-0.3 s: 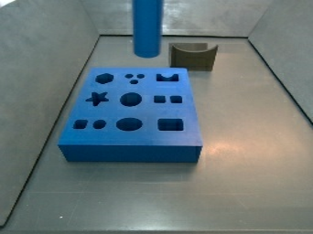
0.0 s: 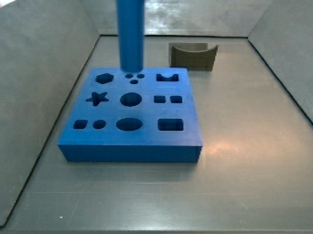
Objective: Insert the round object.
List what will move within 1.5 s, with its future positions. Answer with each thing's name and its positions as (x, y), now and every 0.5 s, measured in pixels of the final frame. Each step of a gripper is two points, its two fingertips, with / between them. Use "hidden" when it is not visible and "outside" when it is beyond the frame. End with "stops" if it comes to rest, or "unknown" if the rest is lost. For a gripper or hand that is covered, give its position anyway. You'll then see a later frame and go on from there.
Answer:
blue cylinder: (131, 33) (135, 46) (134, 57) (127, 59)
gripper: outside (118, 29)/(151, 30) (118, 43)/(149, 44) (110, 46)/(141, 48)

